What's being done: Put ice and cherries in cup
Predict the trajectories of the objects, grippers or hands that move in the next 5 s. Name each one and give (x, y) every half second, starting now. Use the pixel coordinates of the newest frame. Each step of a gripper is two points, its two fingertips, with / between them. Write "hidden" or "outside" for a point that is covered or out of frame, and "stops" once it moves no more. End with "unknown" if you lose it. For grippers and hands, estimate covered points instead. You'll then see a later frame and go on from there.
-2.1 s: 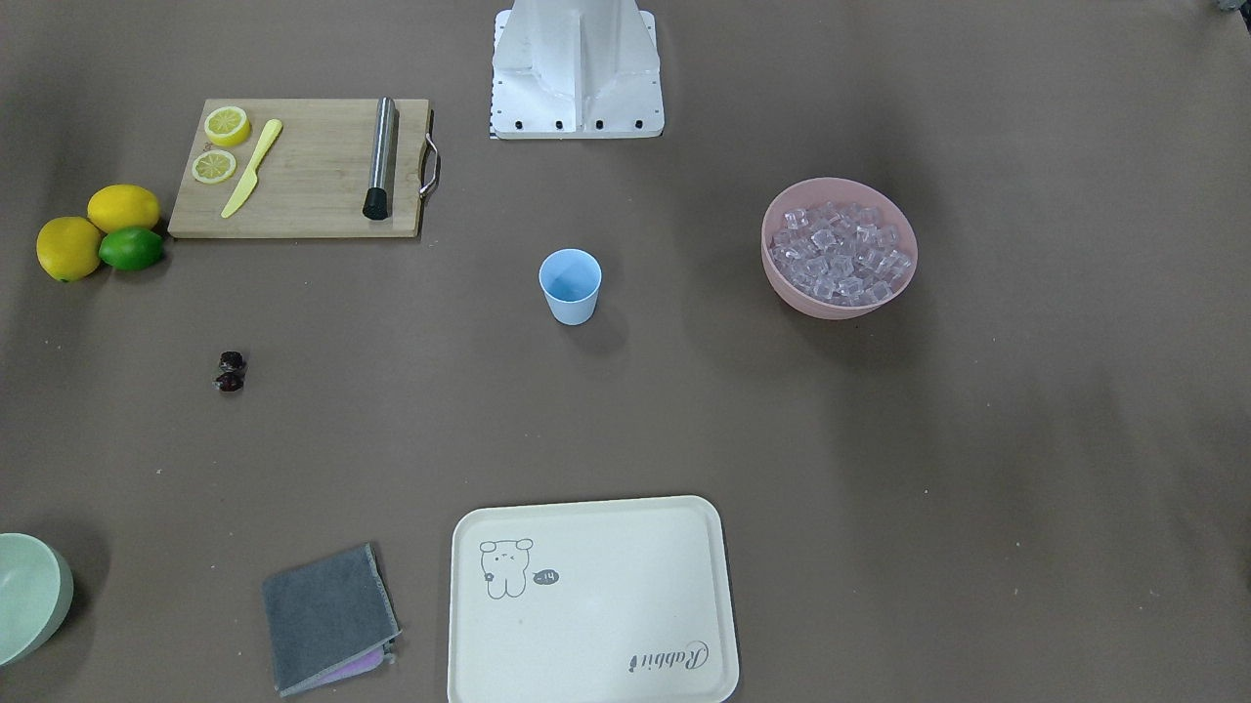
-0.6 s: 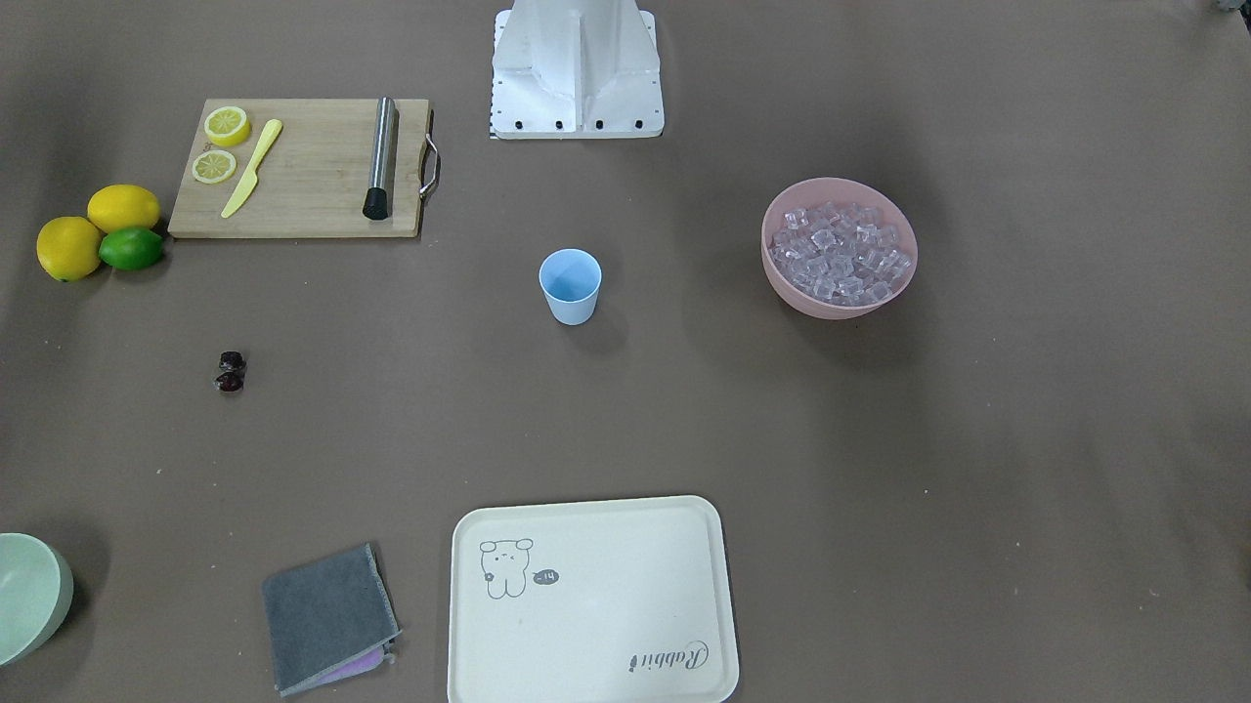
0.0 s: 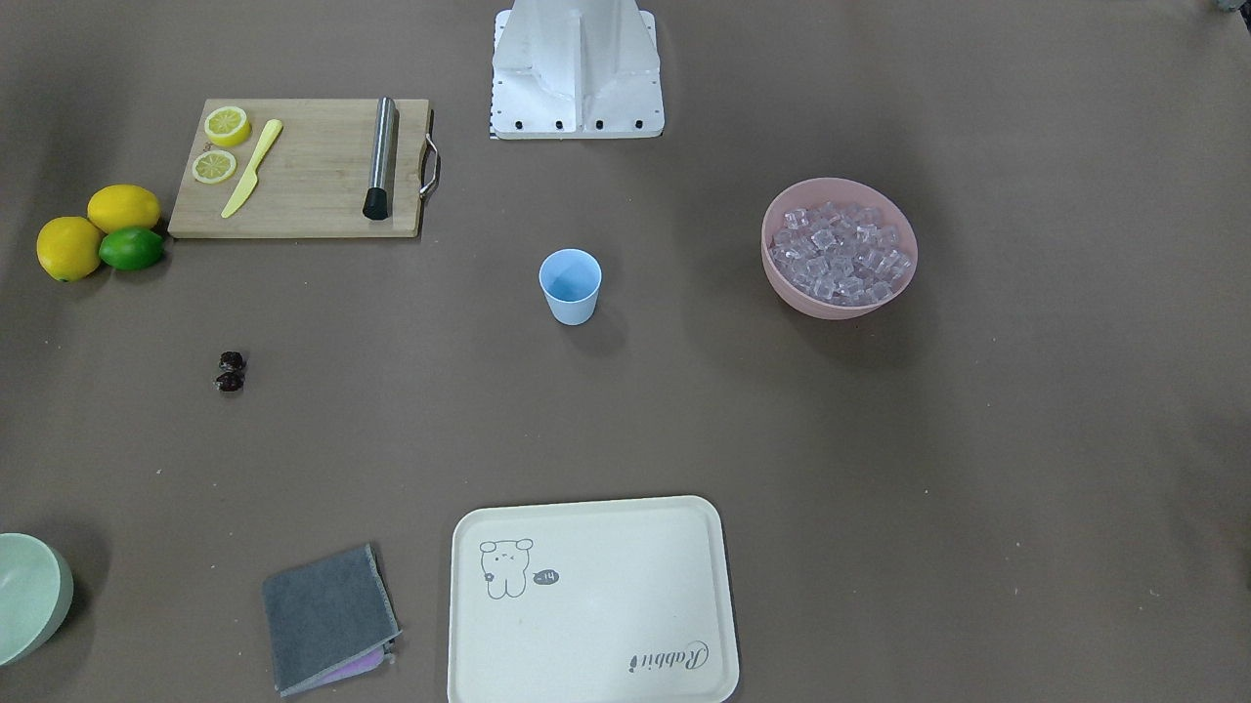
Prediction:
robot's left gripper: outside (1229, 287)/(1149, 256) (1038, 272)/(969, 242) (893, 252)/(828, 220) (901, 246)/(839, 214) (911, 240)/(853, 207) (900, 238)/(844, 205) (903, 243)/(848, 210) (902, 247)/(848, 214) stops

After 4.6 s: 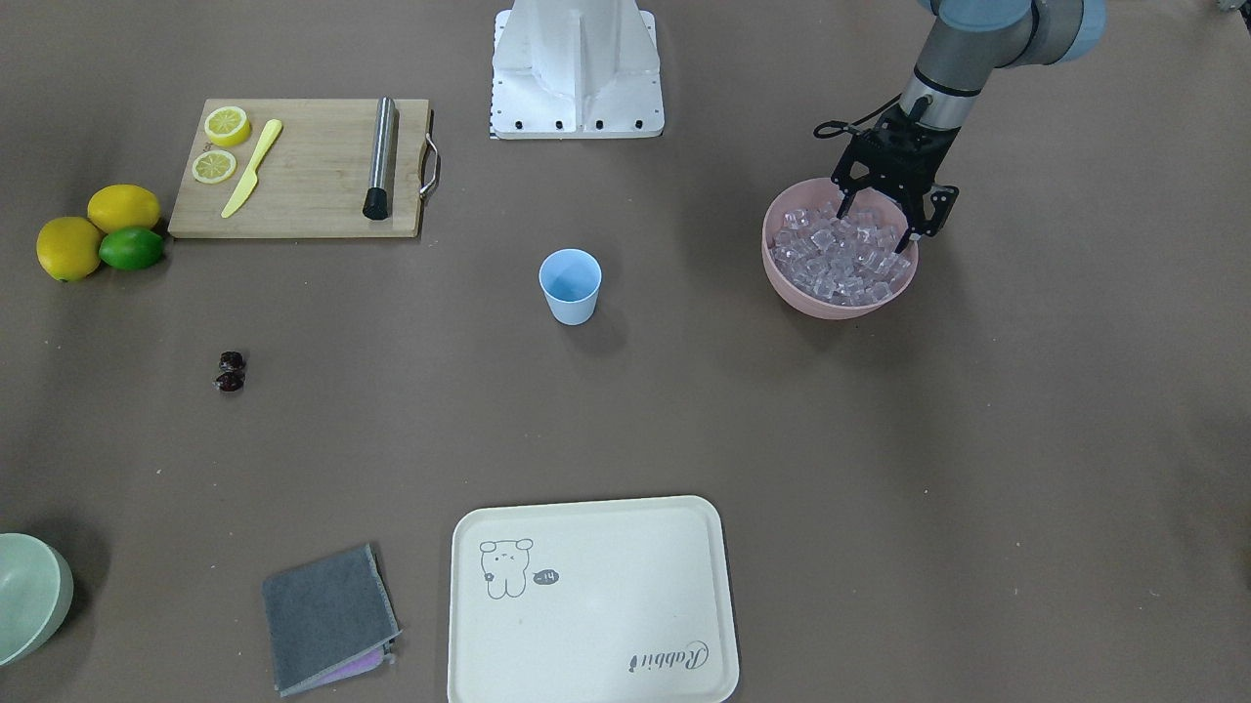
clear ice cube clump: (870, 234) (869, 236) (867, 237) (866, 238) (835, 239) (803, 240) (771, 240) (666, 235) (608, 241) (571, 248) hidden
robot's left gripper: (896, 248)/(843, 216) (894, 250)/(844, 220) (885, 249)/(847, 227) (879, 248)/(850, 231) (877, 246)/(848, 228) (869, 240)/(838, 221) (792, 249)/(760, 230) (674, 245)/(641, 228) (599, 249)/(565, 233) (583, 256)/(549, 241) (586, 255)/(549, 239)

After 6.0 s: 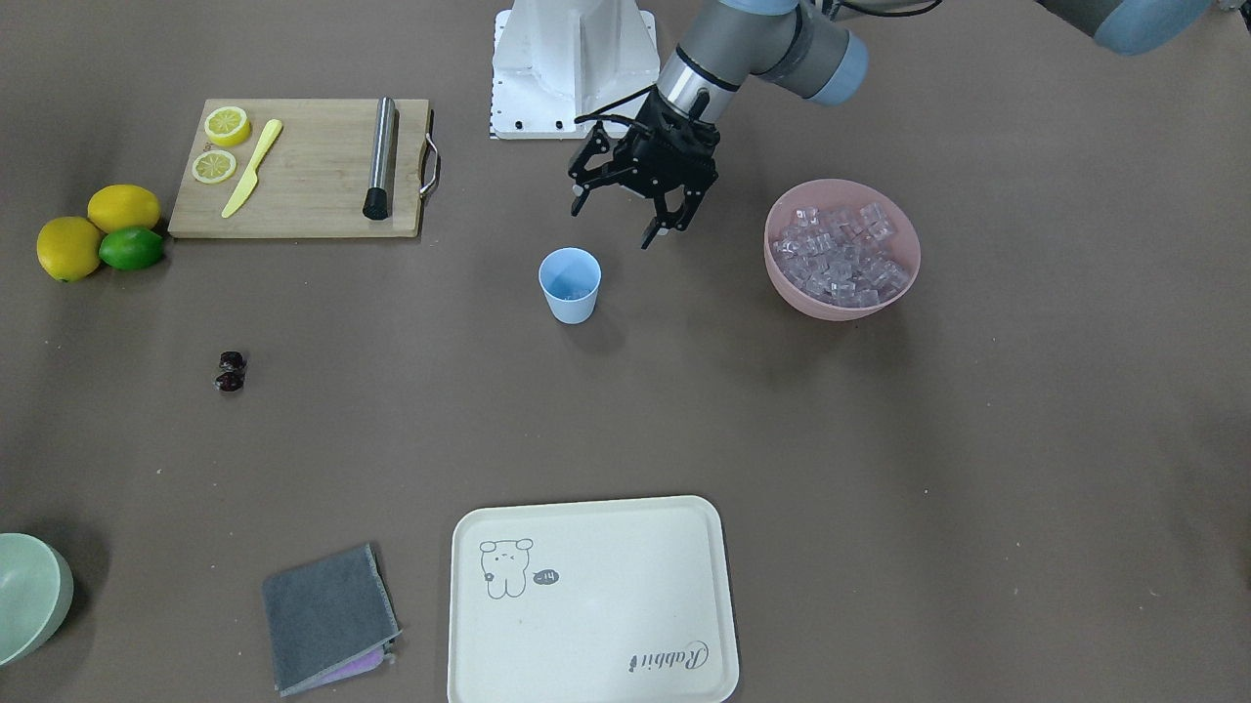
robot's left gripper: (644, 243)/(581, 213) (775, 235)/(712, 201) (886, 248)/(827, 209) (897, 254)/(843, 218) (898, 254)/(849, 219) (891, 245)/(846, 208) (887, 241)/(843, 204) (892, 244)/(850, 206) (893, 249)/(855, 215) (886, 246)/(860, 222) (889, 245)/(863, 223)

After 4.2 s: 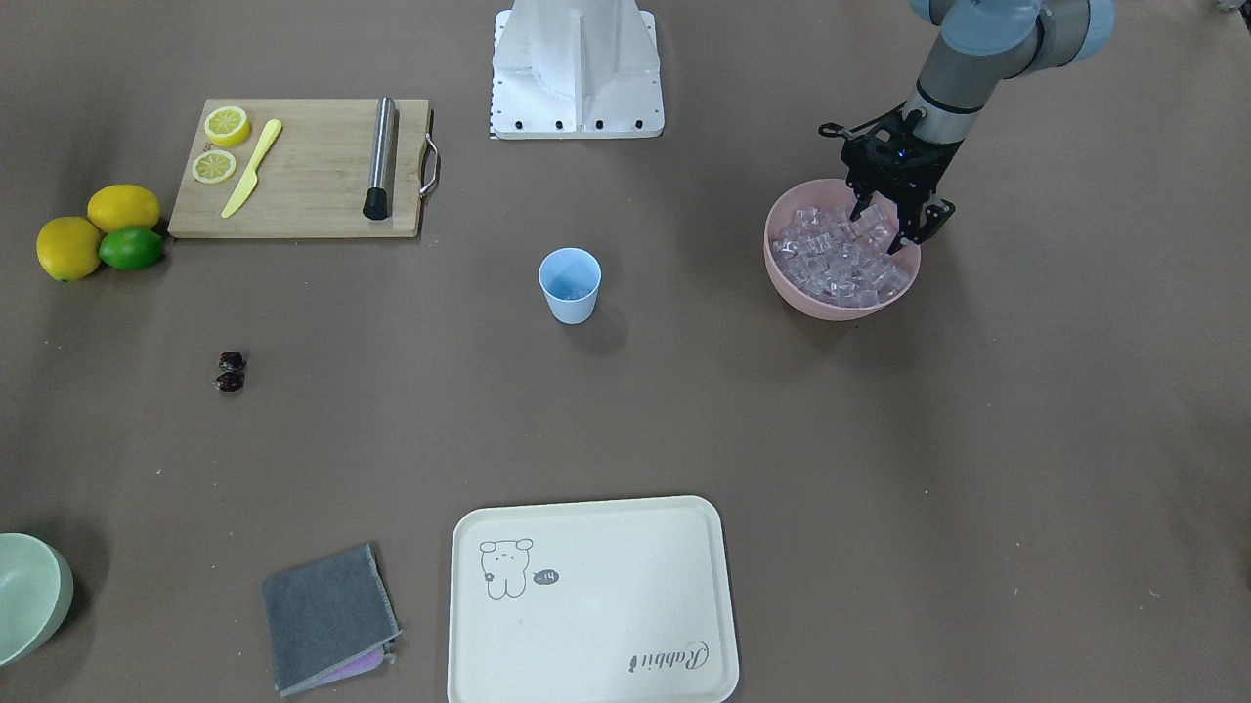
clear ice cube clump: (876, 228) (877, 225) (877, 222) (836, 221) (754, 223) (672, 224) (608, 228) (571, 237) (572, 257) (572, 277) (573, 285)
robot's left gripper: (891, 249)/(856, 217) (886, 245)/(861, 223) (889, 245)/(863, 222) (873, 234)/(843, 212) (799, 234)/(769, 211) (692, 248)/(661, 226) (616, 245)/(584, 224) (583, 252)/(549, 232) (584, 261)/(550, 241) (601, 261)/(542, 227) (601, 255)/(541, 219)

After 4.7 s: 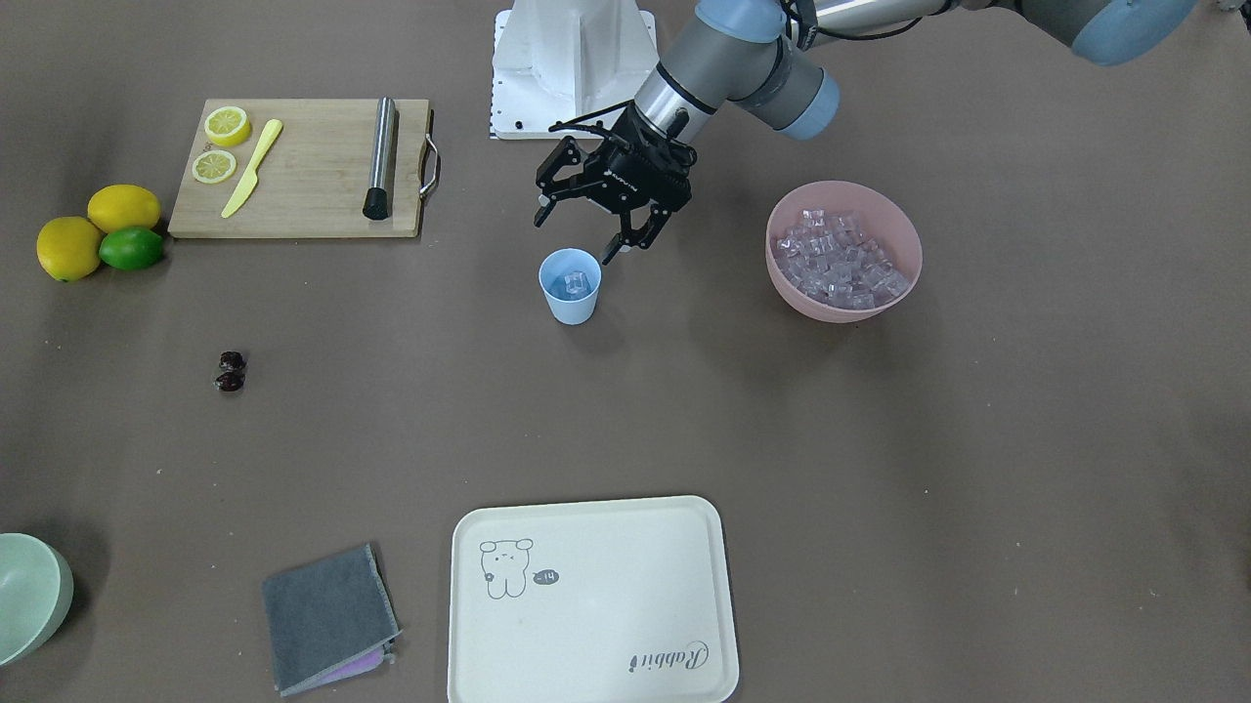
pair of dark cherries: (231, 371) (231, 371) (231, 371) (231, 371) (231, 371) (231, 371) (231, 371) (236, 372) (241, 374) (301, 357) (436, 314)
robot's left gripper: (601, 259)/(541, 224) (617, 244)/(557, 208) (815, 218)/(743, 194) (1116, 214)/(1028, 193) outside outside outside stops
robot's right gripper: outside outside outside (69, 291)/outside (212, 328)/(127, 333) (260, 336)/(178, 343) (246, 357)/(169, 360) (235, 366)/(194, 368) (228, 369)/(203, 370) (265, 374)/(263, 374) (396, 344)/(394, 345)

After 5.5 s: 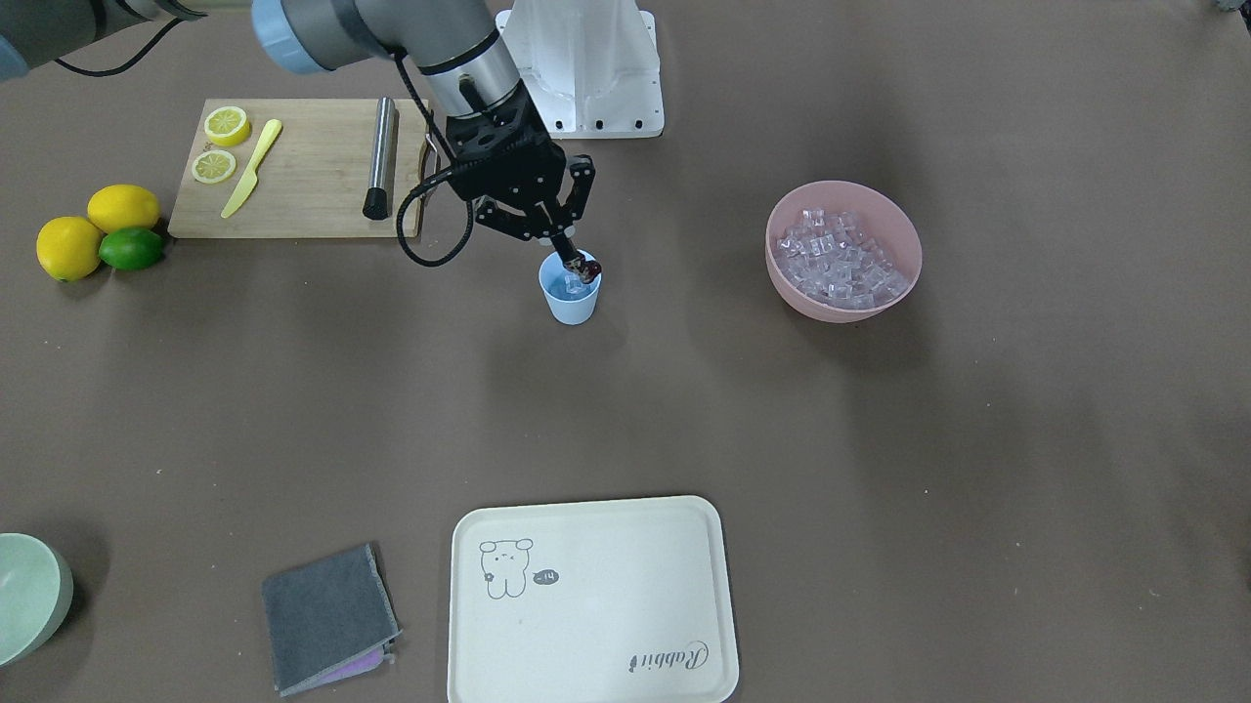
robot's right gripper: (570, 258)/(568, 259) (588, 247)/(586, 247) (570, 259)/(568, 260) (568, 260)/(564, 261) (592, 246)/(545, 264) (542, 259)/(466, 283) (337, 269)/(249, 295) (131, 264)/(26, 287) outside outside outside

